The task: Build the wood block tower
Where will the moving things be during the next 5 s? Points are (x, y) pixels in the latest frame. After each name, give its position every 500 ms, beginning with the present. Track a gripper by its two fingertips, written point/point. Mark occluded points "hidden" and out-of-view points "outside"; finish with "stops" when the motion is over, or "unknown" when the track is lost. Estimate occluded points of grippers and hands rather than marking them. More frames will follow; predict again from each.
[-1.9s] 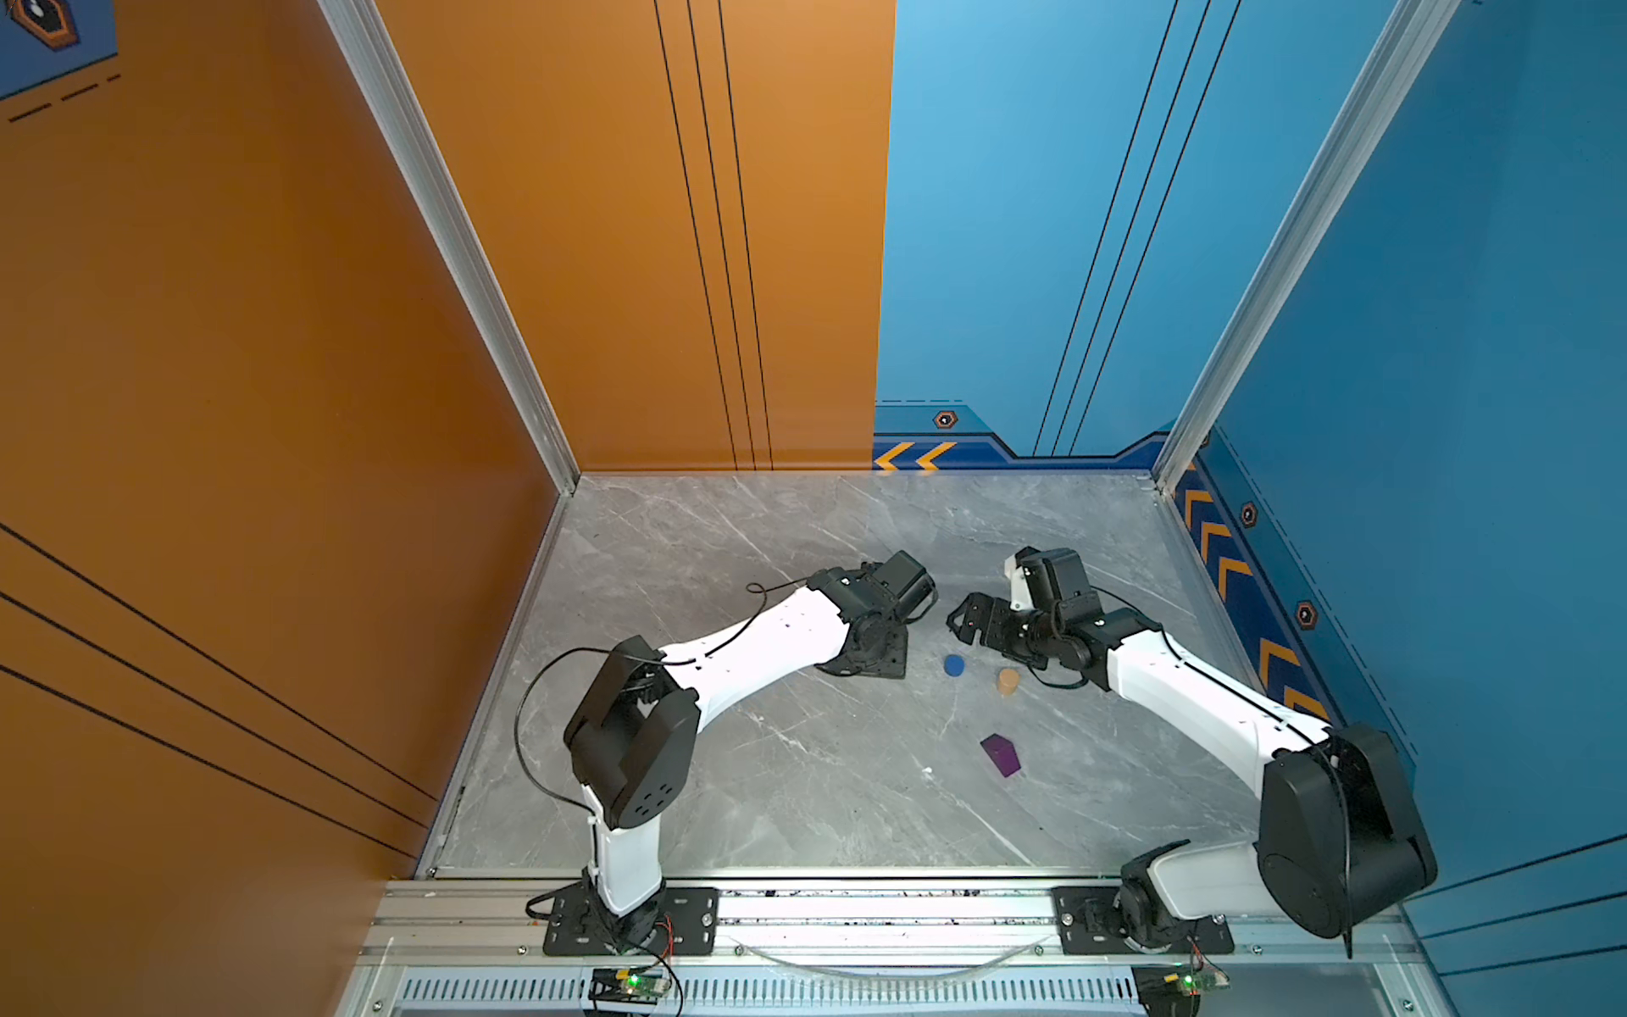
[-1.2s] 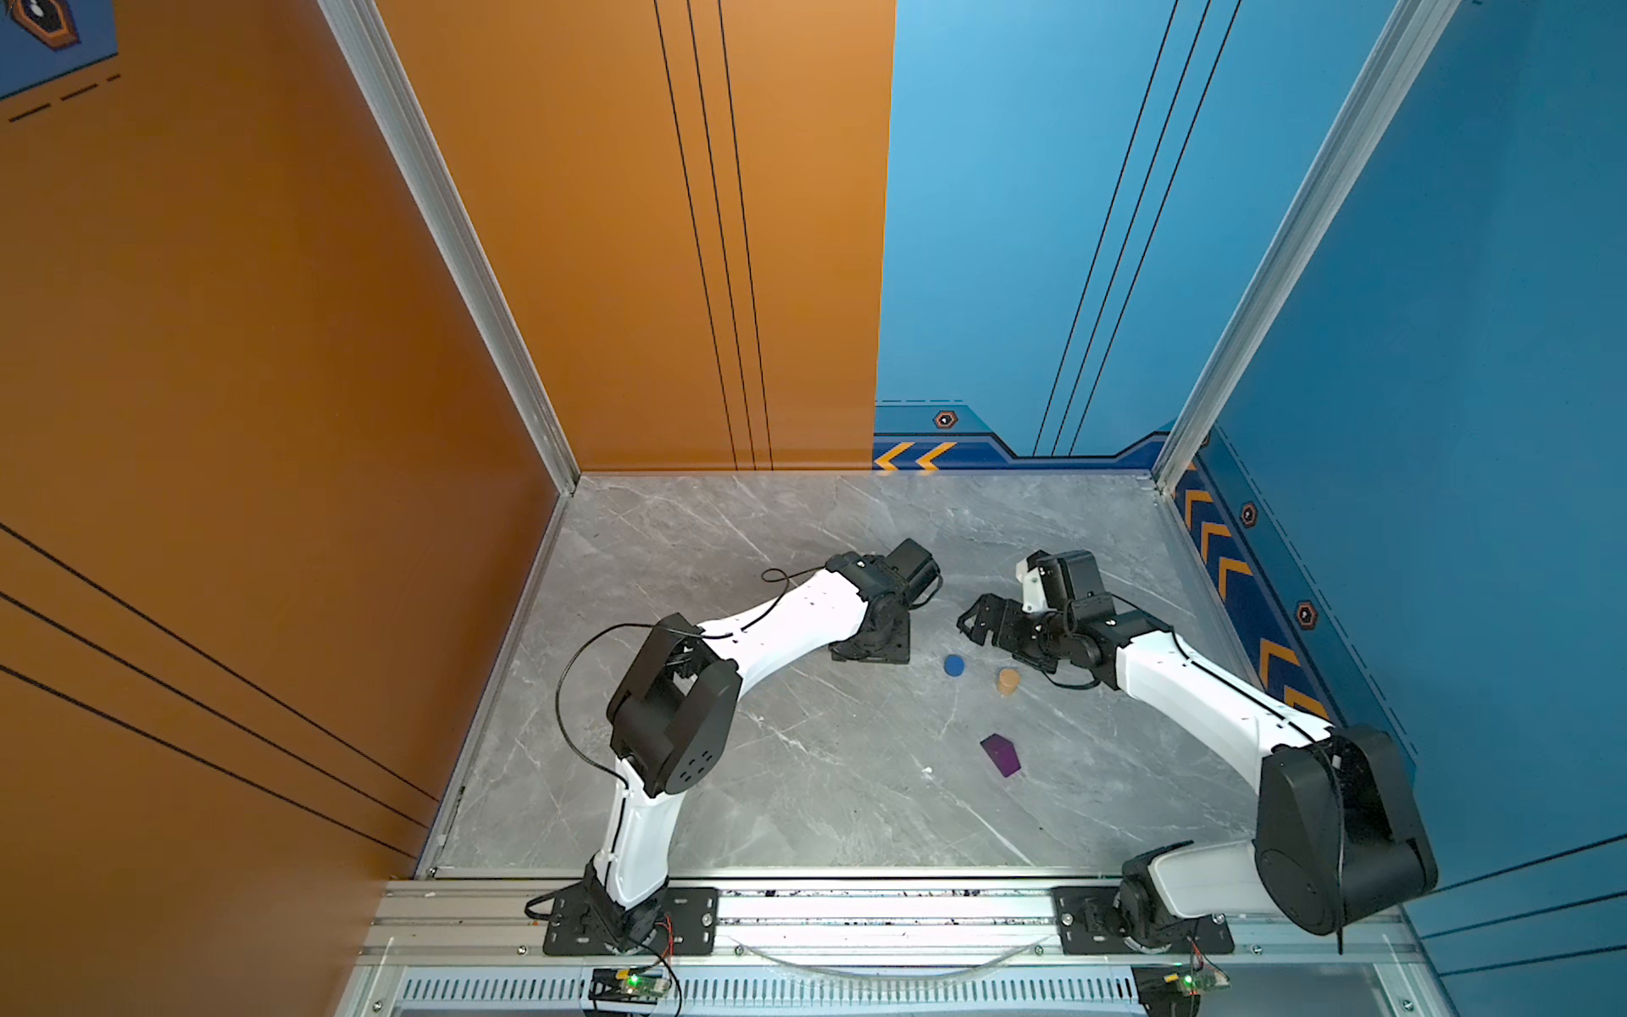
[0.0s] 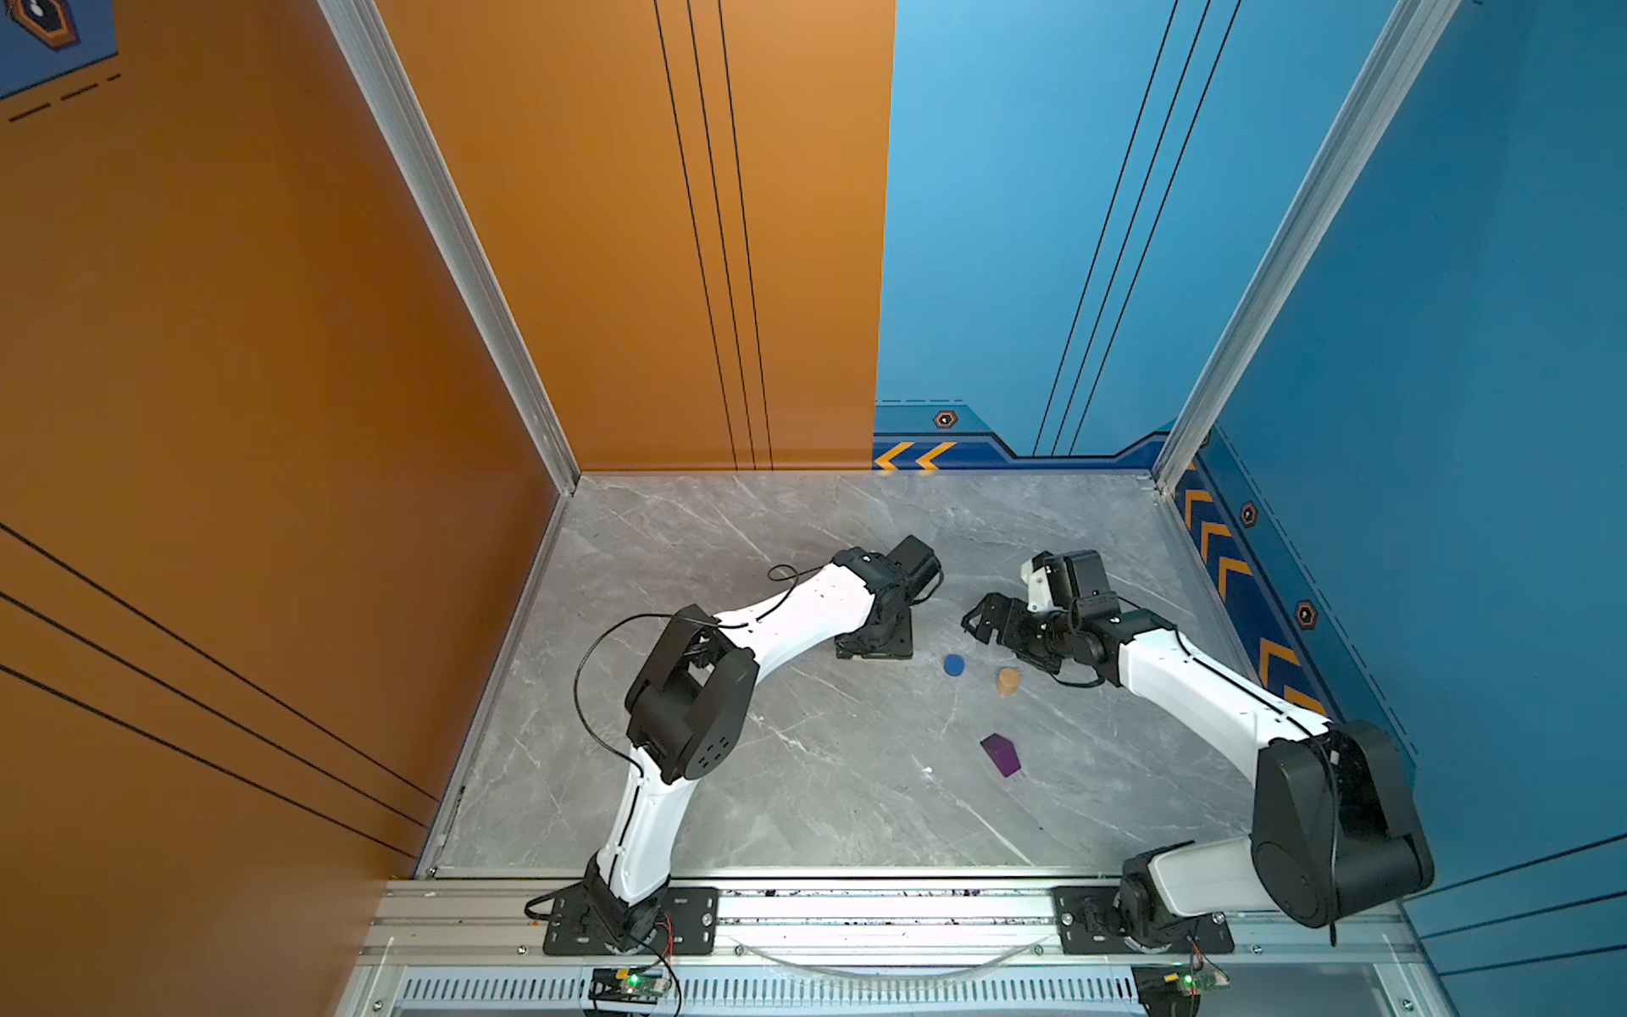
robot's left gripper: (857, 649)/(894, 649) (857, 647)/(895, 646) (858, 646)/(897, 646) (855, 649)/(898, 648) (849, 649)/(907, 648) (856, 605)/(905, 602) (823, 585)/(823, 585) (823, 609)/(823, 609) stops
robot's right gripper: (964, 622)/(1010, 645) (964, 623)/(1010, 646) (964, 624)/(1010, 647) (964, 624)/(1010, 647) (964, 624)/(1010, 647) (966, 624)/(1002, 643) (940, 596)/(941, 597) (905, 612)/(907, 613) stops

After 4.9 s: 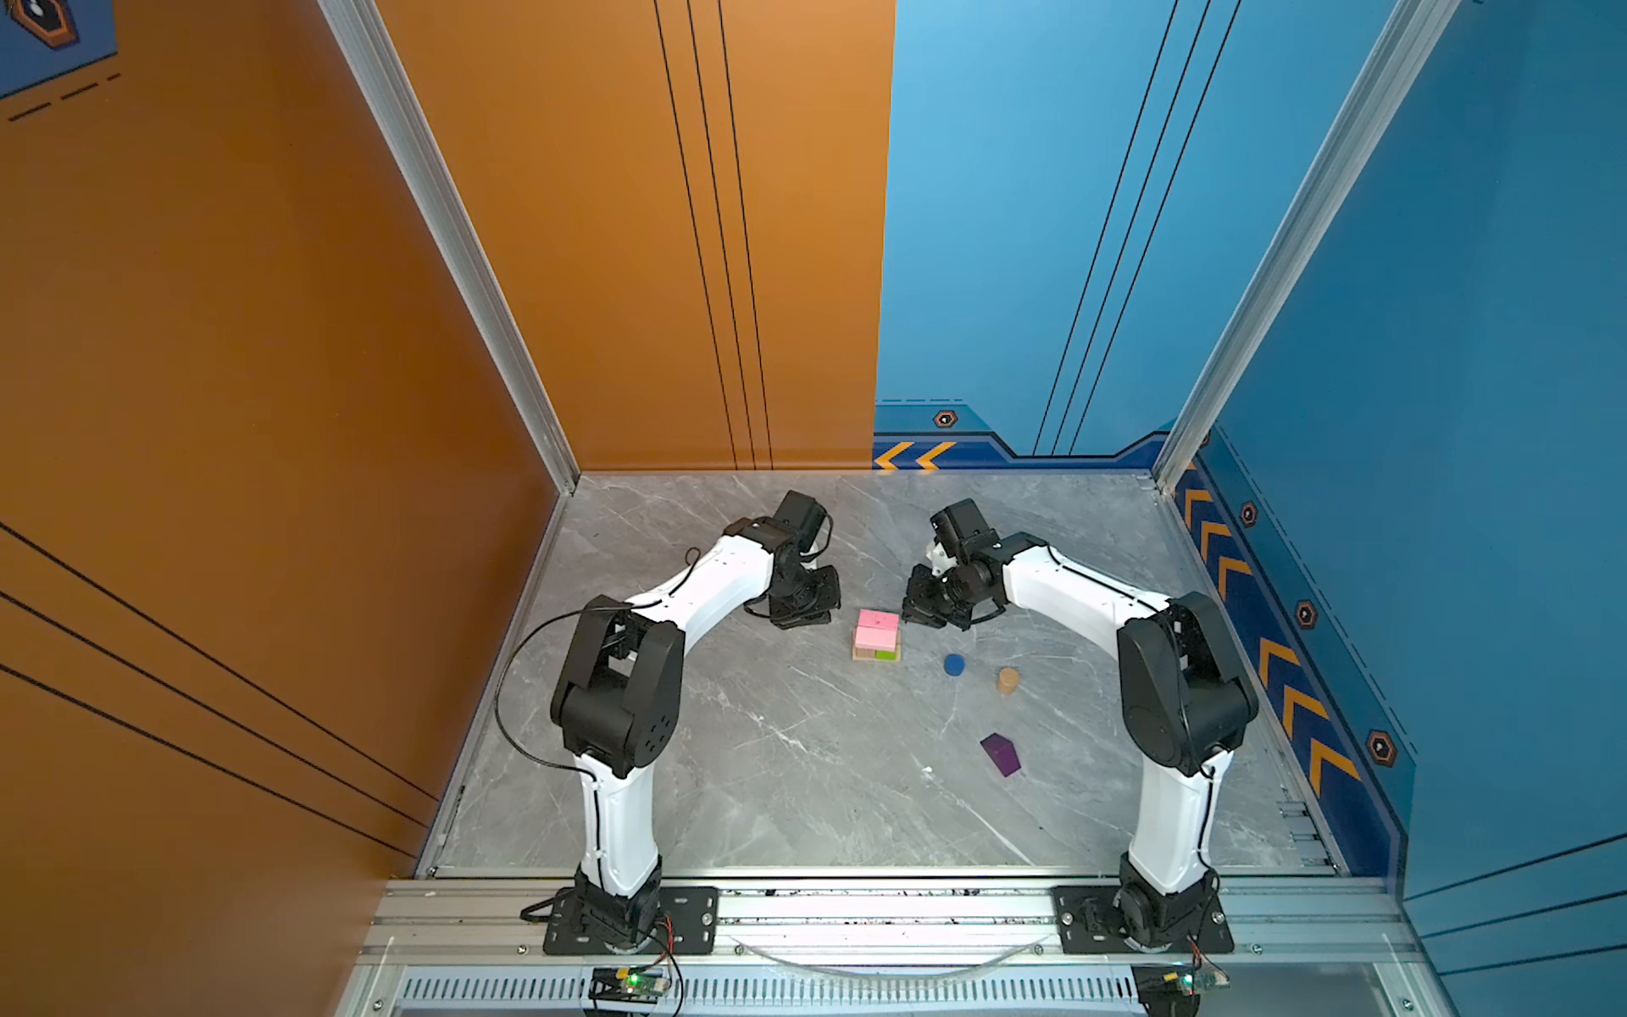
robot's right gripper: (903, 616)/(905, 617) (900, 615)/(902, 615) (899, 613)/(900, 614) (902, 608)/(903, 608) (905, 616)/(906, 617) (905, 616)/(906, 617) (903, 618)/(905, 618) (900, 615)/(902, 616) (900, 615)/(902, 616) (908, 619)/(910, 620) (898, 662)/(900, 662)

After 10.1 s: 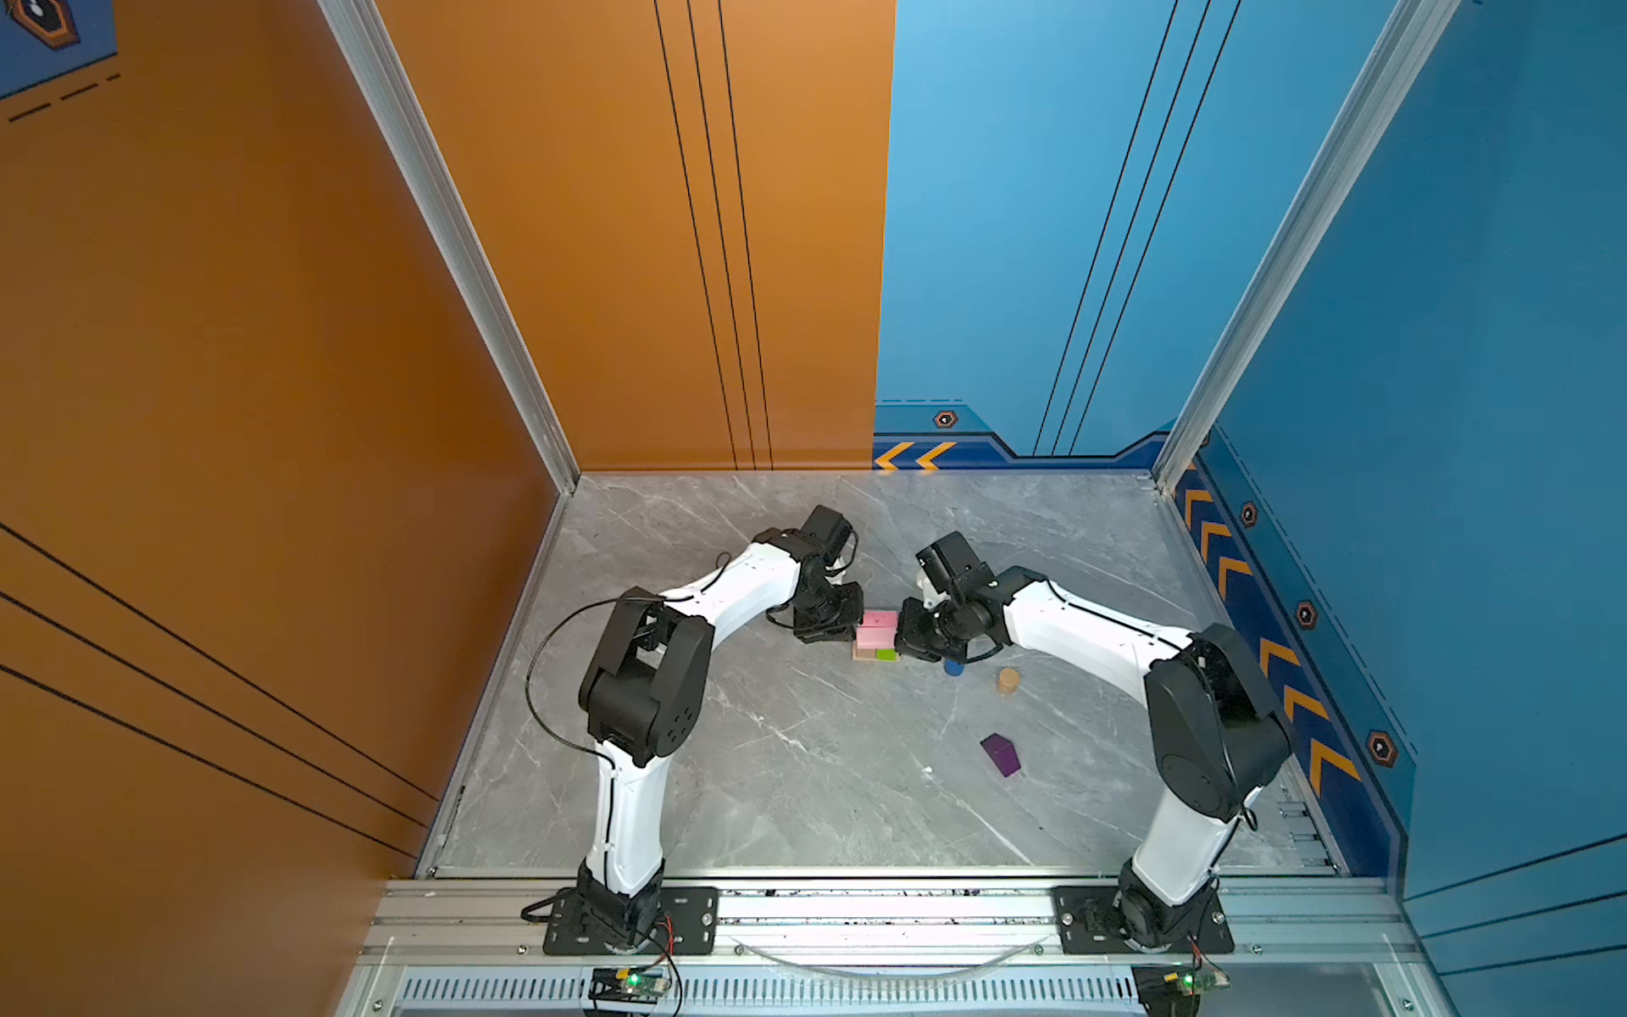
robot's left gripper: (855, 637)/(855, 637) (853, 639)/(853, 638) (853, 637)/(853, 637) (853, 637)/(853, 637) (853, 637)/(853, 637) (854, 634)/(854, 634) (855, 632)/(855, 632) (856, 631)/(856, 631) (855, 630)/(855, 630) (834, 614)/(834, 614) (796, 622)/(796, 622)
robot's right gripper: (897, 647)/(899, 648) (903, 648)/(905, 648) (904, 648)/(905, 649) (905, 650)/(906, 651) (905, 650)/(907, 651) (907, 651)/(908, 651) (907, 652)/(909, 652) (909, 652)/(911, 653) (911, 652)/(912, 652) (935, 638)/(937, 639) (992, 646)/(995, 648)

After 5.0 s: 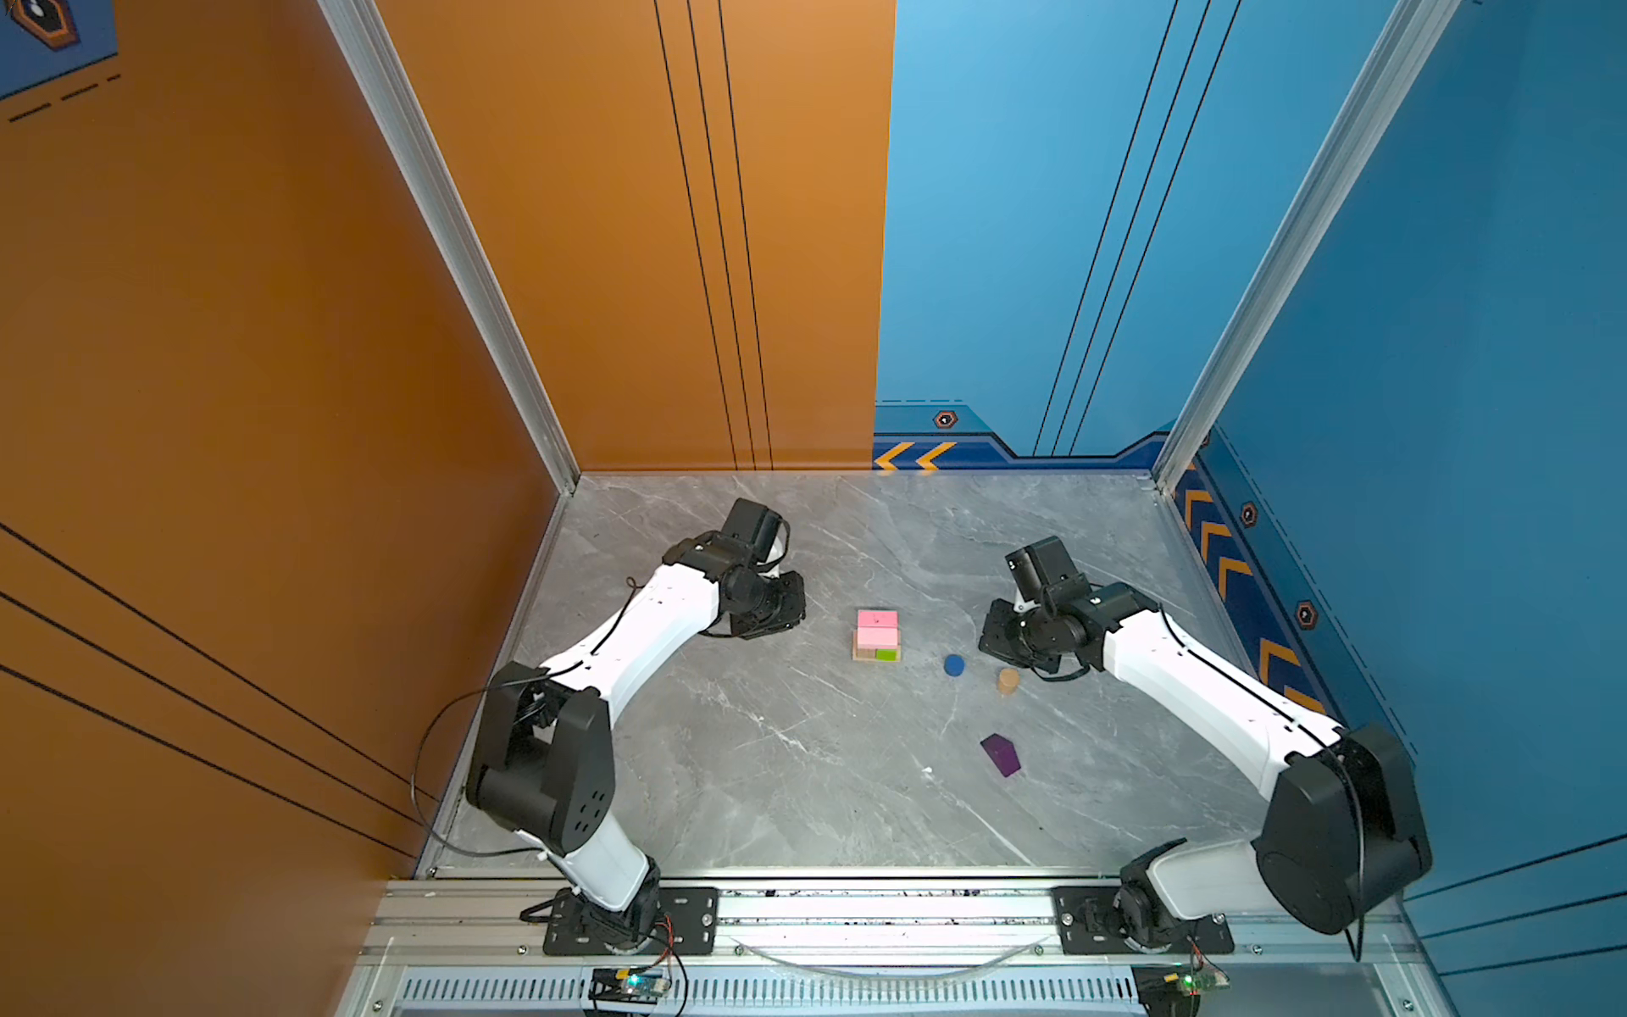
tan wooden cylinder: (1007, 679) (1007, 679) (1007, 679) (1007, 679) (1007, 679) (1007, 679) (1004, 675) (992, 654) (954, 632) (919, 619) (892, 613)
robot's left gripper: (798, 620)/(798, 620) (762, 644)/(775, 641) (710, 666)/(752, 654) stops
robot's right gripper: (989, 644)/(991, 646) (1009, 660)/(1041, 671) (1008, 672)/(1049, 680) (995, 671)/(1035, 678) (989, 670)/(1025, 676) (992, 675)/(1020, 679) (997, 675)/(1016, 678) (985, 654)/(1004, 656) (945, 618)/(964, 617) (903, 607)/(921, 604) (884, 613)/(902, 610)

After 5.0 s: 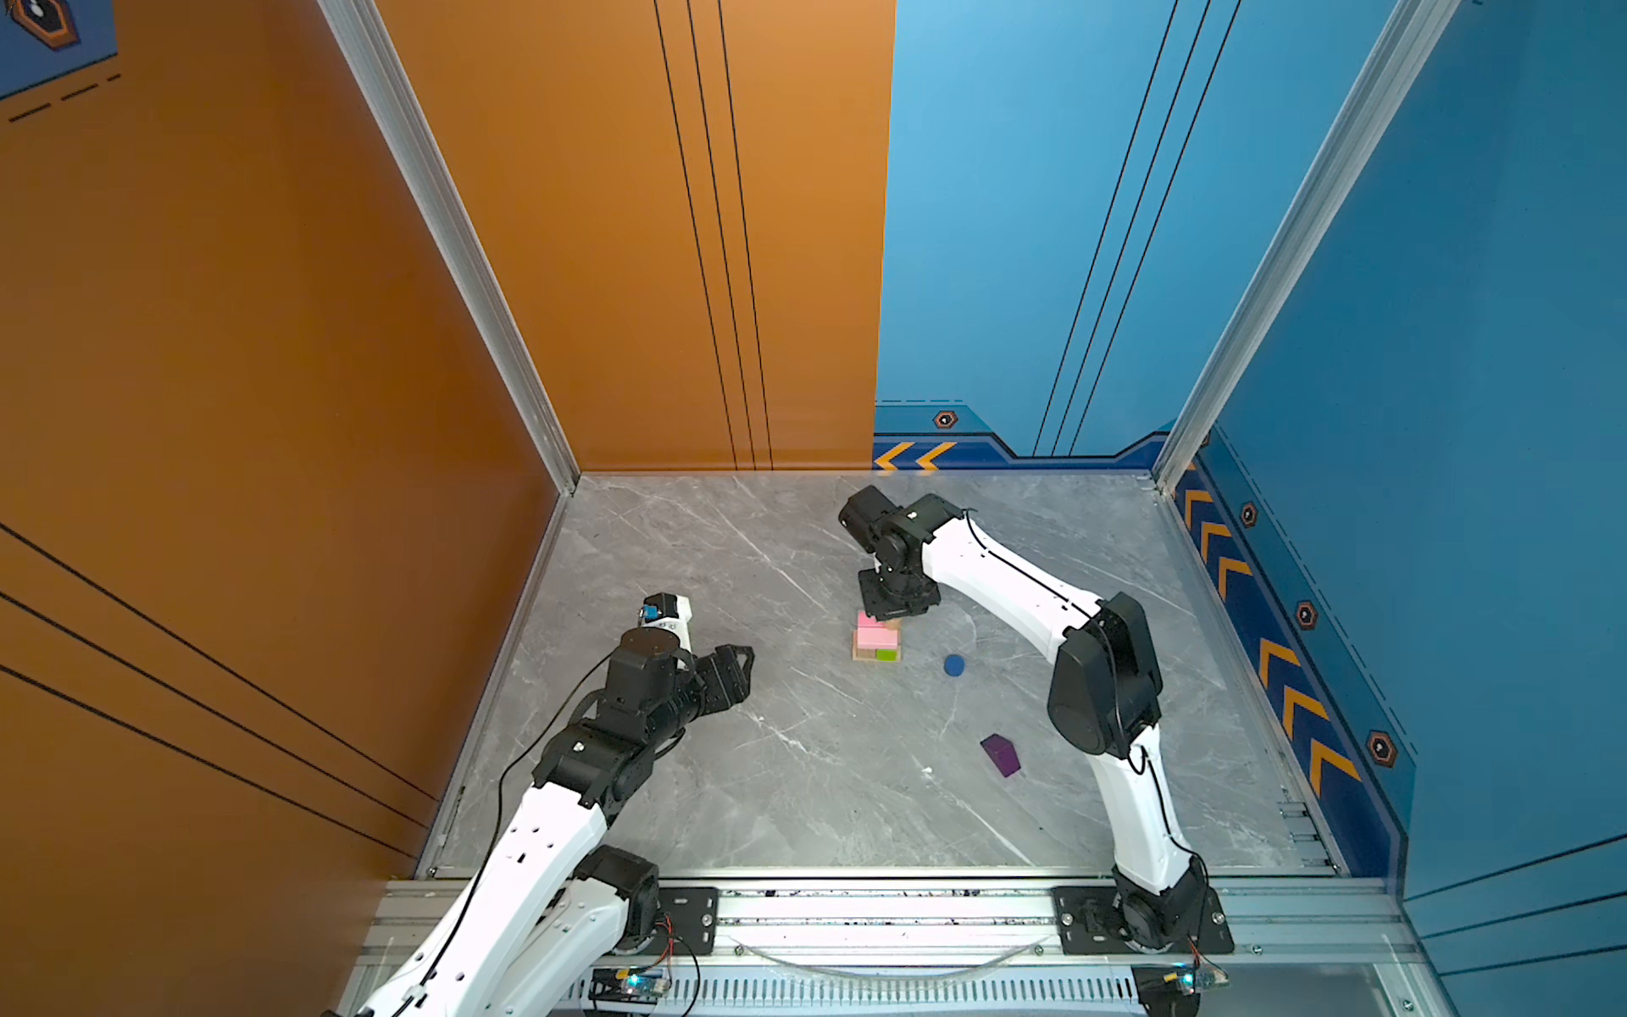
robot's right gripper: (883, 613)/(901, 610) (874, 614)/(891, 611) (863, 622)/(881, 619) (867, 619)/(885, 616) (869, 619)/(886, 615) (869, 619)/(887, 616) (868, 618)/(887, 615) (867, 619)/(888, 615) (866, 625)/(889, 620) (863, 623)/(892, 617) (885, 577)/(924, 572)

